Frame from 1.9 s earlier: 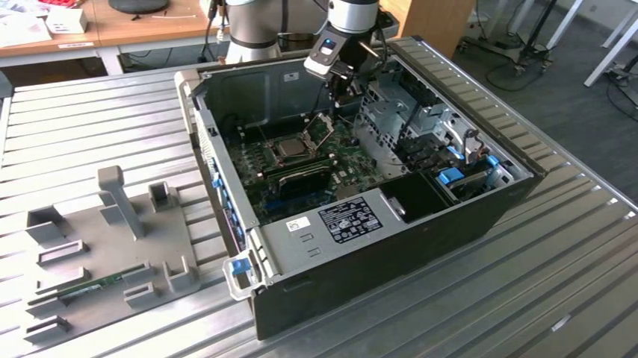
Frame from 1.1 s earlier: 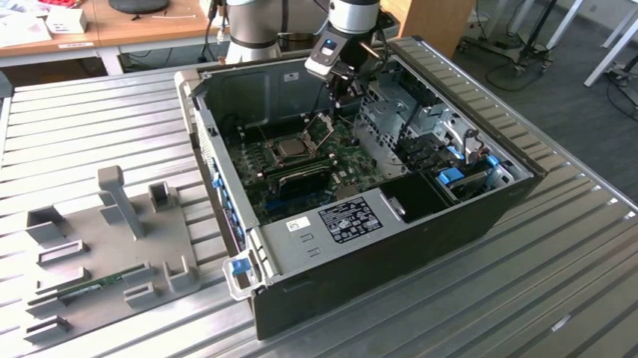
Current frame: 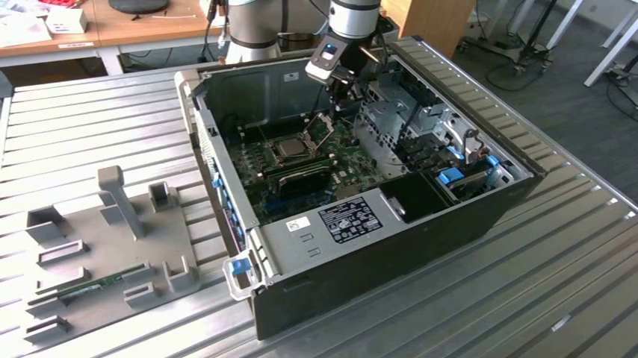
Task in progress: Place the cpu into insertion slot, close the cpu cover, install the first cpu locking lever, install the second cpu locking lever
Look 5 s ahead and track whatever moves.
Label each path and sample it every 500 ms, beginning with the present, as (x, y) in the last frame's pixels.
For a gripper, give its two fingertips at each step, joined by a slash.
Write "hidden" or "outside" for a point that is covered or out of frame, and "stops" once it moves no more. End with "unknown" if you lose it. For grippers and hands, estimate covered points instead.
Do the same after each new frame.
metal CPU socket cover: (318, 131) (318, 131) (318, 131) (318, 131) (317, 131) (316, 130) (311, 133) (301, 138) (294, 143) (292, 145) (291, 148)
black robot gripper: (332, 122)/(335, 124) (331, 124)/(334, 126) (331, 125)/(334, 127) (331, 125)/(334, 127) (328, 126)/(331, 128) (325, 126)/(328, 128) (319, 126)/(322, 128) (311, 126)/(314, 128) (304, 126)/(307, 128) (300, 127)/(303, 129) (296, 128)/(299, 130)

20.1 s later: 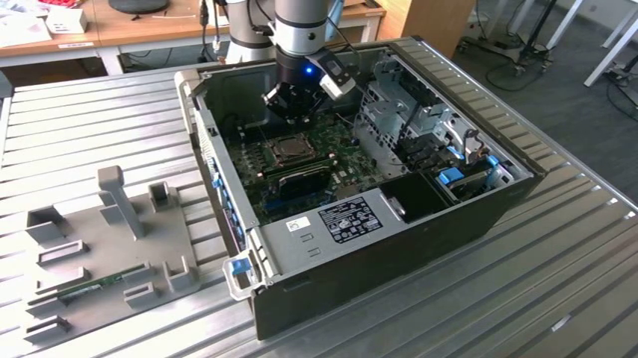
black robot gripper: (291, 132)/(295, 131) (291, 132)/(295, 131) (290, 133)/(294, 132) (289, 133)/(293, 132) (288, 134)/(292, 133) (286, 135)/(290, 134) (284, 137)/(288, 136) (281, 139)/(285, 138) (281, 141)/(285, 140) stops

